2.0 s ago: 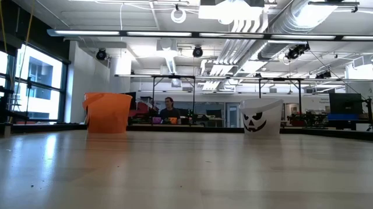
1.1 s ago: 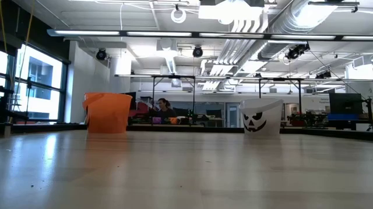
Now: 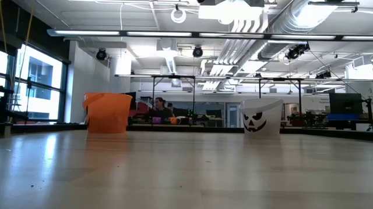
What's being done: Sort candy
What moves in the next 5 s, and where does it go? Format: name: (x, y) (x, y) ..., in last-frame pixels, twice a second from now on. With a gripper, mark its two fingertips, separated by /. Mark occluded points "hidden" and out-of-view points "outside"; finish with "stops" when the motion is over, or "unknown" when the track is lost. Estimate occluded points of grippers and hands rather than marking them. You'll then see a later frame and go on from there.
robot's left gripper: outside outside outside outside outside outside (126, 7)/(131, 0) (98, 26)/(102, 24) (95, 28)/(99, 26) stops

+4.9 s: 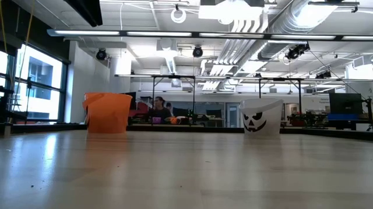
robot's left gripper: (95, 27)/(100, 26) (91, 15)/(97, 11) (91, 17)/(96, 15) (94, 21)/(98, 17) (98, 17)/(103, 12) (99, 16)/(104, 10) (99, 16)/(104, 10) (99, 16)/(104, 10) (100, 18)/(104, 13) (112, 3)/outside (104, 7)/outside
robot's right gripper: outside outside outside (309, 16)/(315, 26) (305, 13)/(305, 28) outside/(311, 9) outside/(317, 19) (322, 33)/(311, 48) (295, 60)/(297, 68) (290, 55)/(289, 64) (284, 60)/(284, 69)

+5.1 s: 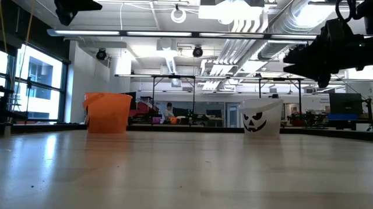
robot's left gripper: (102, 6)/outside (91, 0)/outside (86, 12)/outside (86, 21)/(77, 9) (90, 32)/(83, 22) (90, 38)/(83, 28) (90, 37)/(82, 27) (87, 25)/(80, 14) stops
robot's right gripper: (283, 61)/(283, 69) (280, 66)/(281, 74) (280, 72)/(283, 79) (291, 76)/(299, 80) (291, 77)/(299, 80) (291, 76)/(299, 80) (291, 74)/(299, 78) (293, 69)/(301, 73) stops

